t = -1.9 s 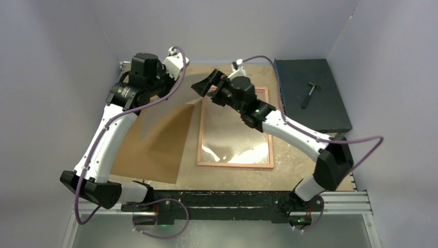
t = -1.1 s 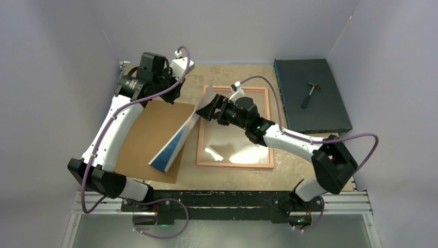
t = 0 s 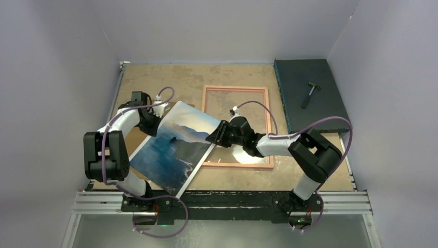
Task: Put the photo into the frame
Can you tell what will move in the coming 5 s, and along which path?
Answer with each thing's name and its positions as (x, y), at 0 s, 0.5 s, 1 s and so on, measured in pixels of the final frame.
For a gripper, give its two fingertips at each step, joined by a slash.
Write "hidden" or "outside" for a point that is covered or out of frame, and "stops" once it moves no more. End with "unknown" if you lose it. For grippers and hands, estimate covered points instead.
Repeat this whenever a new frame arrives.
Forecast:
seascape photo with white back: (176, 147) (176, 147) (176, 147) (176, 147) (174, 143) (195, 112) (224, 107) (240, 115) (234, 135) stops
robot's left gripper: (155, 135)/(156, 135) (156, 135)/(156, 135) (155, 134)/(156, 134) (155, 134)/(156, 134) (155, 133)/(156, 133) (136, 96)/(142, 99) (128, 93)/(137, 96) (127, 95)/(137, 98) (127, 96)/(137, 99) (148, 118)/(159, 123) (172, 133)/(179, 138)
robot's right gripper: (207, 138)/(211, 140) (208, 139)/(217, 144) (208, 144)/(216, 148) (204, 143)/(210, 147) (200, 133)/(200, 133) (209, 97)/(209, 97) (247, 79)/(247, 79) (211, 110)/(211, 110) (191, 134)/(199, 130) (203, 115)/(220, 112) (259, 112)/(277, 117)

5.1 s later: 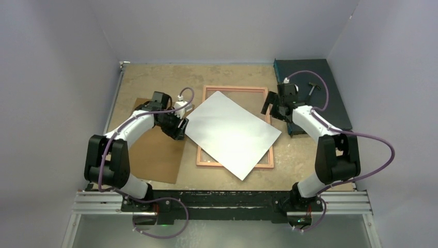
seascape photo with white back: (231, 134) (231, 135) (232, 134) (233, 133) (233, 133) (230, 134) (225, 133) (222, 131) stops
robot's left gripper: (177, 133)/(184, 139) (177, 132)/(184, 137) (180, 125)/(187, 130) stops
robot's right gripper: (264, 113)/(281, 118) (263, 125)/(279, 132) (263, 126)/(277, 133) (266, 129)/(281, 137) (264, 131)/(278, 137) (262, 136)/(273, 142) (257, 143)/(265, 149) (252, 146)/(258, 153) (252, 144)/(256, 150) (244, 146)/(248, 152) (241, 133)/(247, 138)

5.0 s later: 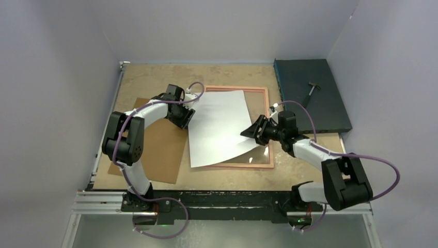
seascape photo with white back: (221, 127) (221, 126) (232, 125) stops
robot's left gripper: (180, 123)/(187, 127) (180, 123)/(186, 127) (178, 112)/(188, 118) (177, 110)/(188, 117) (177, 110)/(188, 117) (177, 110)/(188, 117) (173, 109)/(185, 116) (139, 85)/(158, 94) (106, 106)/(114, 107) (107, 127)/(112, 128) (116, 133)/(120, 134)
robot's right gripper: (241, 133)/(247, 138) (246, 135)/(246, 135) (256, 137)/(256, 137) (260, 142)/(260, 142) (258, 137)/(258, 137) (256, 140)/(259, 141) (257, 131)/(271, 138) (221, 125)/(240, 127) (170, 123)/(189, 124) (172, 143)/(190, 143) (171, 143)/(190, 145)

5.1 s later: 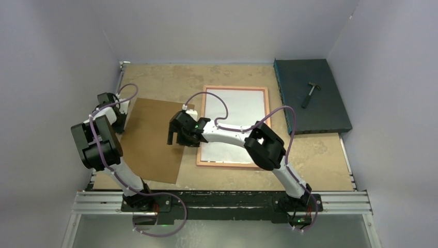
brown backing board: (154, 140) (154, 140) (159, 136) (167, 135) (179, 135) (186, 136) (187, 136) (186, 136) (185, 135) (189, 132) (188, 119)
robot's left gripper: (117, 133)/(120, 133) (123, 132)/(124, 132) (132, 129)/(132, 130) (138, 128)/(139, 128) (153, 126)/(154, 127) (157, 127)/(158, 128) (157, 128)/(158, 128) (156, 128)/(157, 128) (156, 129)/(156, 129) (163, 132)/(163, 132) (157, 97)/(166, 106)
robot's right gripper: (170, 143)/(189, 144) (168, 138)/(185, 143) (174, 133)/(191, 139) (178, 132)/(195, 139) (194, 131)/(210, 139) (201, 134)/(216, 142) (202, 136)/(216, 142) (203, 136)/(214, 141) (201, 129)/(209, 132) (200, 128)/(203, 129) (201, 113)/(201, 113)

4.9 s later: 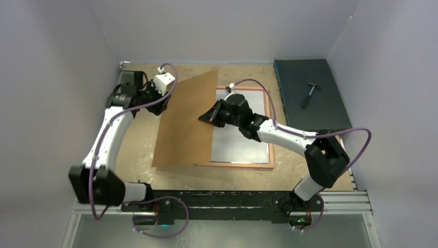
brown backing board: (187, 121) (193, 101) (191, 100) (189, 101) (183, 110) (183, 110) (183, 109) (184, 110) (185, 111) (183, 103) (184, 107)
robot's left gripper: (160, 101)/(167, 108) (155, 113)/(161, 134) (160, 119)/(162, 135) (160, 119)/(161, 120) (163, 116)/(163, 117) (164, 114)/(164, 115) (165, 115)/(165, 116) (164, 114)/(165, 115) (163, 120)/(163, 121) (161, 108)/(161, 110) (161, 111)/(161, 112)
robot's right gripper: (200, 117)/(200, 117) (206, 95)/(206, 95) (204, 97)/(204, 97) (207, 99)/(207, 99) (204, 111)/(210, 118) (209, 104)/(219, 106) (210, 110)/(223, 110) (209, 112)/(223, 114) (219, 116)/(230, 128) (238, 106)/(252, 102) (233, 117)/(245, 98)

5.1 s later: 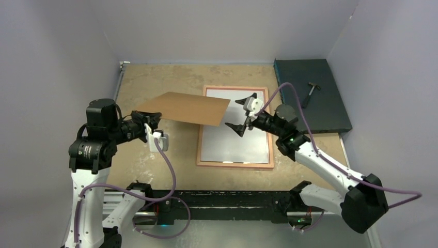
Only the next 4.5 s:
brown backing board: (184, 108) (183, 111) (183, 108) (182, 93) (194, 85) (216, 101) (236, 122) (244, 121) stops
robot's left gripper: (162, 113)/(162, 114) (161, 114)/(161, 116) (160, 105)/(161, 115) (133, 58)/(153, 79) (96, 27)/(133, 42) (133, 58)/(156, 70) (151, 87)/(168, 98) (156, 93)/(171, 103) (159, 98)/(173, 108) (160, 101)/(174, 110)
robot's right gripper: (226, 122)/(235, 101) (213, 122)/(218, 106) (214, 115)/(214, 114) (213, 110)/(213, 110) (224, 95)/(224, 95) (238, 102)/(238, 102) (252, 104)/(252, 104) (265, 104)/(265, 104) stops

